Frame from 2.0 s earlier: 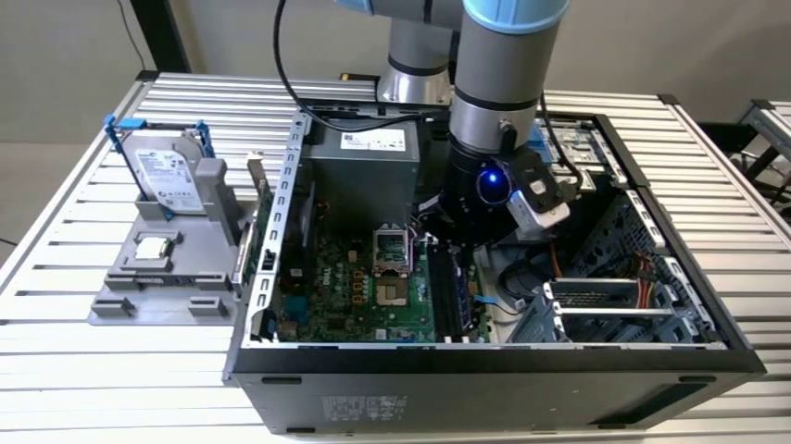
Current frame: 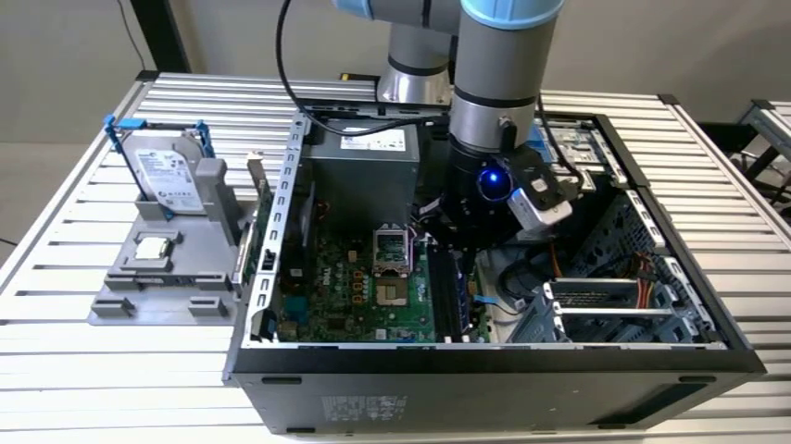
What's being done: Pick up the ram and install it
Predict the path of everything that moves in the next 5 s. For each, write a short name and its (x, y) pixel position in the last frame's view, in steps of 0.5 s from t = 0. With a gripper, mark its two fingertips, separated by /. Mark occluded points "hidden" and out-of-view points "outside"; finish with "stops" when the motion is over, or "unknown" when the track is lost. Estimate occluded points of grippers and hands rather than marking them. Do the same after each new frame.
gripper: (466, 269)/(466, 269) (465, 270)/(465, 270) (465, 272)/(465, 272) (465, 272)/(465, 272) (465, 272)/(465, 272) (465, 272)/(465, 272) (499, 262)/(431, 266) (499, 262)/(431, 266) (499, 262)/(431, 266) (496, 258)/(429, 261) (494, 259)/(427, 261)

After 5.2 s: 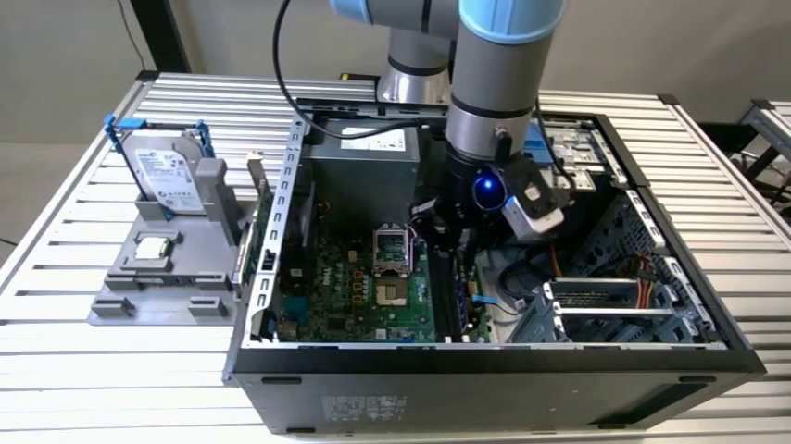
gripper: (493, 259)/(427, 262) (492, 260)/(426, 262) (458, 268)/(458, 268) (458, 268)/(458, 268) (458, 268)/(458, 268) (457, 271)/(457, 271) (457, 272)/(457, 272) (490, 264)/(425, 266) (494, 256)/(427, 258) (498, 249)/(429, 251) (463, 258)/(463, 258)

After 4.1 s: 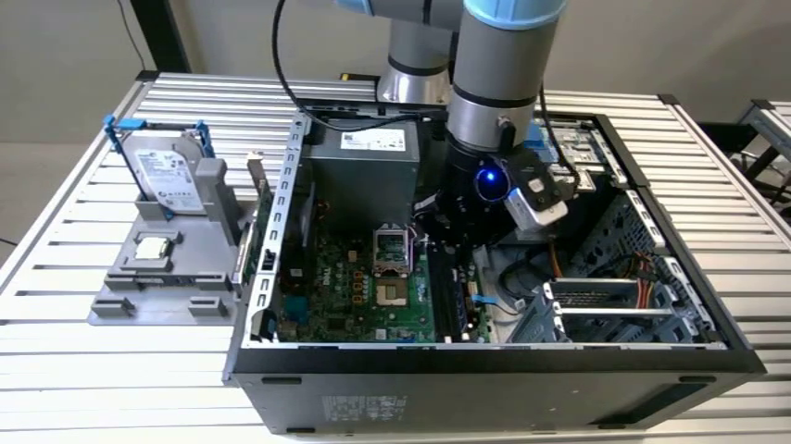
gripper: (495, 254)/(428, 256) (498, 249)/(429, 251) (463, 258)/(463, 258) (463, 258)/(463, 258) (461, 257)/(461, 257) (457, 249)/(457, 249) stops

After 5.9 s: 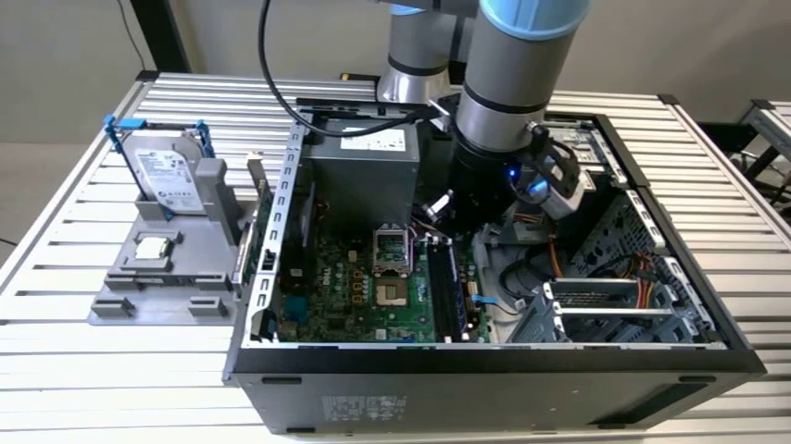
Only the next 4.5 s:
gripper: (462, 246)/(462, 246) (462, 246)/(462, 246) (463, 248)/(463, 248) (467, 253)/(467, 253) (474, 261)/(474, 261) (477, 275)/(477, 275) stops

